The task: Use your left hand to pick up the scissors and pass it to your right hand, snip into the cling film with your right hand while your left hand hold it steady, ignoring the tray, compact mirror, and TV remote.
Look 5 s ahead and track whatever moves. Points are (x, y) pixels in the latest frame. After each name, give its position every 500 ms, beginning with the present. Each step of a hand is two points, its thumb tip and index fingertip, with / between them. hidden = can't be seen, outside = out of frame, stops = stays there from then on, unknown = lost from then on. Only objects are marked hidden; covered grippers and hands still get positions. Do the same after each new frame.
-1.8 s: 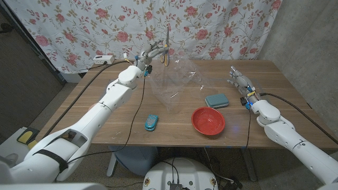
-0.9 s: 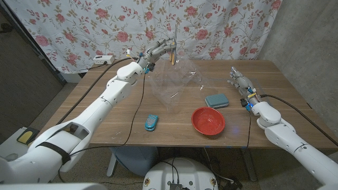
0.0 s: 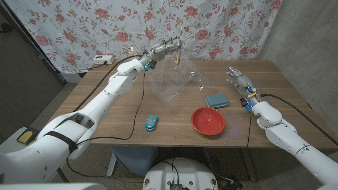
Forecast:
grey and yellow scissors: (179, 47) (182, 46) (184, 46) (186, 46) (188, 45) (190, 45) (193, 45) (195, 46) (196, 47) stops
left robot hand: (180, 45)/(179, 38) (183, 43)/(182, 37) (185, 43)/(185, 36) (188, 43)/(188, 36) (190, 43)/(191, 36) (191, 43)/(193, 36) (192, 42)/(196, 37) (194, 42)/(198, 39) (195, 43)/(199, 40) (196, 44)/(200, 42) (197, 45)/(201, 43)
right robot hand: (230, 68)/(227, 72) (229, 64)/(224, 69) (225, 62)/(221, 66) (222, 59)/(217, 64) (218, 57)/(214, 62) (215, 58)/(212, 63) (214, 60)/(212, 60) (213, 60)/(210, 59) (211, 60)/(207, 57) (207, 59)/(202, 57) (205, 59)/(200, 56)

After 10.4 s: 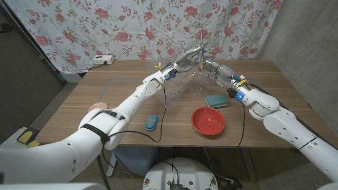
right robot hand: (205, 63)/(199, 62) (205, 63)/(199, 62) (205, 64)/(198, 63) (204, 64)/(198, 63) (204, 64)/(198, 63) (204, 65)/(197, 64) (204, 65)/(197, 65) (204, 65)/(196, 65) (204, 65)/(195, 65) stops

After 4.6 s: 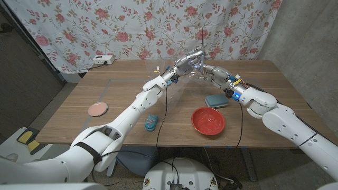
robot's left hand: (204, 55) (203, 56) (204, 57) (205, 58) (206, 59) (207, 60) (206, 60) stops

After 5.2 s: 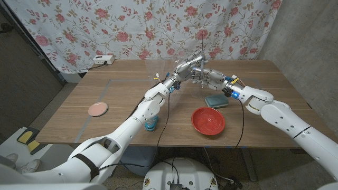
grey and yellow scissors: (202, 60) (203, 62) (203, 62) (202, 62) (202, 61) (203, 61) (205, 61) (208, 61) (211, 61) (213, 60) (216, 61)
left robot hand: (202, 58)/(205, 59) (202, 59)/(206, 60) (202, 59)/(206, 60) (200, 57)/(204, 58) (197, 53)/(202, 54) (189, 51)/(199, 51) (182, 48)/(193, 47) (174, 45)/(185, 43) (164, 43)/(174, 42) (154, 41)/(163, 41) (147, 43)/(154, 43)
right robot hand: (202, 70)/(192, 69) (203, 72)/(194, 72) (204, 73)/(194, 72) (204, 72)/(194, 72) (204, 72)/(194, 71) (205, 72)/(195, 71) (207, 71)/(198, 70) (210, 69)/(201, 69) (212, 68)/(204, 69) (214, 67)/(207, 69) (217, 65)/(210, 69)

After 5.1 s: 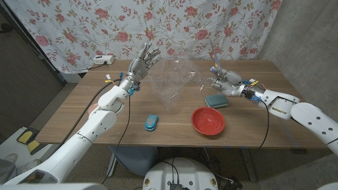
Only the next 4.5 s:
grey and yellow scissors: (217, 61) (217, 62) (219, 67) (217, 66) (212, 67) (211, 68) (210, 69) (208, 70) stops
left robot hand: (146, 44)/(152, 44) (143, 46)/(147, 47) (139, 47)/(145, 50) (139, 47)/(145, 50) (140, 48)/(146, 51) (146, 51)/(148, 54) (151, 56)/(149, 58) (155, 64)/(151, 61) (161, 77)/(155, 67) (165, 81)/(158, 71)
right robot hand: (217, 64)/(211, 69) (217, 60)/(211, 71) (223, 53)/(208, 71) (220, 50)/(203, 76) (213, 52)/(201, 81) (211, 54)/(200, 83) (209, 56)/(200, 85) (207, 57)/(200, 87) stops

